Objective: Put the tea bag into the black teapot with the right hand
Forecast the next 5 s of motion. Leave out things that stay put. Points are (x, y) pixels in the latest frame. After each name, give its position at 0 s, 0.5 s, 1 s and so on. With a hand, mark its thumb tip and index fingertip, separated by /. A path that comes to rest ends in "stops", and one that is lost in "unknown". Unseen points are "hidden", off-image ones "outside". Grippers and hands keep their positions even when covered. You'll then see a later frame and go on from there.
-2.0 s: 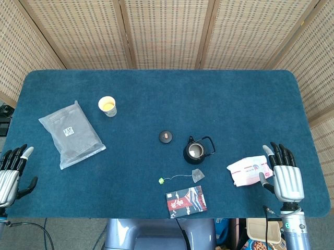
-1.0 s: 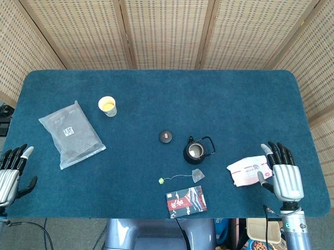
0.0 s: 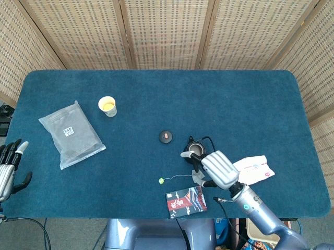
left robot hand: (31, 172)/(27, 142) (30, 171)/(27, 141) (29, 168)/(26, 139) (29, 168)/(25, 138) (27, 169)/(24, 139) (26, 170)/(21, 140) stops
right robot hand: (194, 177)/(182, 155) (178, 176)/(171, 162) (173, 179)/(165, 170) (171, 181)/(164, 173) (168, 183)/(162, 176) (166, 183)/(161, 178) (165, 183)/(160, 178) (164, 183)/(161, 179) stops

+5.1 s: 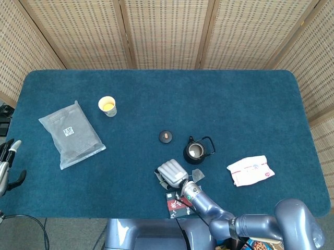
tea bag with green tag: (196, 176) (197, 175) (196, 173) (194, 162) (185, 140) (185, 142) (190, 141) (206, 148) (202, 149) (197, 151) (195, 152)
left robot hand: (25, 171)/(20, 141) (25, 171)/(21, 141) (28, 170)/(24, 141) (30, 171)/(26, 141) stops
right robot hand: (162, 183)/(161, 181) (165, 175)/(164, 173) (176, 162)/(175, 160) (186, 150)/(186, 148) (196, 141)/(196, 139) (203, 137)/(202, 135) (208, 136)/(208, 134) (212, 136)/(212, 134) (209, 139)/(209, 137) (204, 146)/(204, 143) (196, 160)/(193, 156)

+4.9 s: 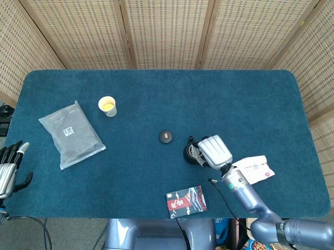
left robot hand: (31, 173)/(28, 143) (30, 172)/(27, 143) (29, 173)/(26, 143) (29, 170)/(25, 140) (30, 170)/(26, 140) (30, 171)/(27, 141) (29, 172)/(26, 143) (30, 172)/(27, 143) (30, 172)/(26, 142) (32, 173)/(28, 143) (39, 175)/(36, 145)
right robot hand: (197, 158)/(196, 155) (189, 168)/(183, 158) (192, 169)/(178, 149) (192, 163)/(185, 148) (197, 162)/(195, 150) (200, 163)/(197, 152) (198, 163)/(196, 152) (202, 158)/(197, 143) (217, 154)/(216, 134) (236, 157)/(241, 132) (243, 166)/(250, 142)

